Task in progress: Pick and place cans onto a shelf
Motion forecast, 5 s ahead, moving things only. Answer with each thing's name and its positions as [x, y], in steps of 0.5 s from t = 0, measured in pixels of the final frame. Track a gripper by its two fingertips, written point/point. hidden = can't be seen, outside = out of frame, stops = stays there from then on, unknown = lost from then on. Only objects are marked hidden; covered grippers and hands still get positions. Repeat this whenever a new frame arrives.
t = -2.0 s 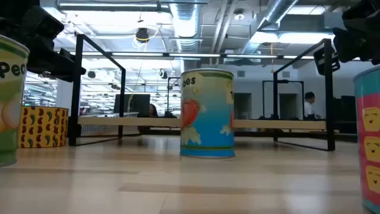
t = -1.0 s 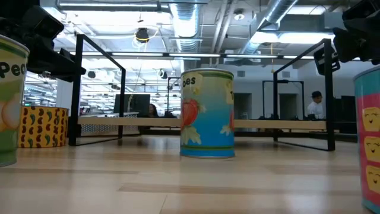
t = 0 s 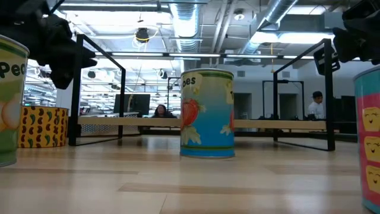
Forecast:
robot's left gripper: [97, 63]/[96, 58] [95, 74]/[94, 70] [100, 62]/[100, 58] [101, 59]/[100, 54] outside outside outside outside [178, 12]/[179, 9] [186, 4]/outside [192, 17]/[194, 1]
robot's right gripper: [344, 24]/[331, 32] [346, 12]/[333, 21] [351, 2]/[337, 10] [329, 20]/[319, 27] outside outside outside outside [348, 10]/[344, 19] [370, 38]/[368, 44] outside

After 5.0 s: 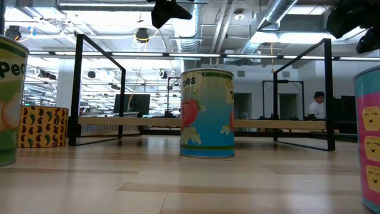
orange and yellow beans can: hidden hidden hidden hidden hidden hidden [230, 41] [254, 77] [252, 90] [253, 96] [253, 97]
robot's left gripper: [192, 17]/[194, 1] [190, 24]/[192, 8] [190, 23]/[193, 8] [191, 23]/[194, 9] [192, 22]/[195, 9] [174, 9]/outside [171, 12]/[174, 2] [169, 15]/[174, 5] stops
robot's right gripper: outside outside outside outside outside outside [241, 43]/[241, 43] [255, 63]/[255, 63] [254, 75]/[254, 75] [253, 80]/[253, 80] [256, 78]/[254, 80]

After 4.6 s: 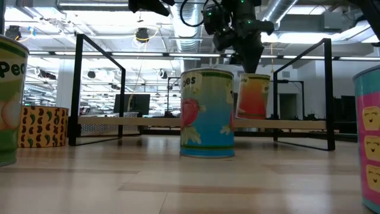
blue tomatoes can: [207, 113] [207, 113] [207, 113] [207, 113] [207, 113] [207, 113] [207, 113] [207, 113] [207, 112] [204, 97] [230, 89]
robot's left gripper: [169, 15]/[174, 6] [169, 15]/[174, 6] [169, 15]/[173, 6] [166, 18]/[171, 10] [147, 26]/[151, 19] [107, 4]/outside [92, 4]/outside [91, 3]/outside [92, 4]/outside stops
robot's right gripper: [254, 80]/[254, 80] [254, 78]/[253, 80] [247, 68]/[244, 70] outside/[246, 7] outside [194, 14]/[194, 24] [189, 38]/[194, 61] [185, 54]/[189, 75] [209, 89]/[211, 103] [208, 71]/[208, 72] [217, 23]/[217, 23]

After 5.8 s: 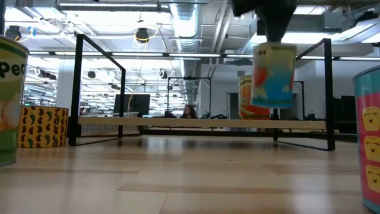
blue tomatoes can: [273, 75] [272, 83] [271, 90] [271, 90] [271, 90] [271, 90] [269, 91] [265, 92] stops
robot's left gripper: [100, 1]/outside outside outside outside outside outside outside outside outside outside outside
robot's right gripper: [272, 54]/[272, 54] [269, 70]/[269, 71] [266, 72]/[265, 74] [264, 23]/[263, 27] [304, 24]/[301, 29] [302, 56]/[300, 58] [291, 66]/[290, 69] [296, 41]/[294, 46] [206, 15]/[206, 20] [208, 43]/[209, 45] [223, 45]/[222, 47]

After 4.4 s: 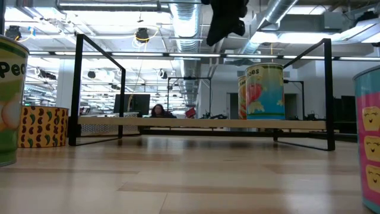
green pears can: [5, 100] [5, 100] [5, 100] [5, 100] [4, 100] [4, 99] [3, 99] [35, 73] [121, 42] [183, 65] [192, 84]
robot's left gripper: outside outside outside outside outside outside outside outside [134, 8]/[134, 8] [176, 47]/[176, 47] [187, 64]/[187, 64]
robot's right gripper: [206, 43]/[208, 45] [223, 45]/[223, 47] [223, 46]/[223, 48] [227, 48]/[226, 49] [227, 48]/[226, 50] [227, 49]/[227, 50] [228, 49]/[227, 50] [233, 48]/[232, 50] [271, 10]/[270, 13] outside outside

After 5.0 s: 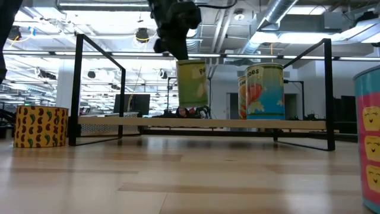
green pears can: [192, 84] [205, 91] [206, 93] [207, 95] [208, 96] [208, 97] [208, 97] [216, 97] [223, 97] stops
robot's left gripper: [187, 64]/[187, 64] [199, 72]/[199, 72] [205, 74]/[205, 74] [205, 74]/[205, 74] [204, 75]/[206, 73] [173, 68]/[174, 67] [190, 77]/[191, 76] [188, 84]/[189, 83] [191, 89]/[192, 88] [212, 61]/[214, 60] [226, 69]/[227, 68]

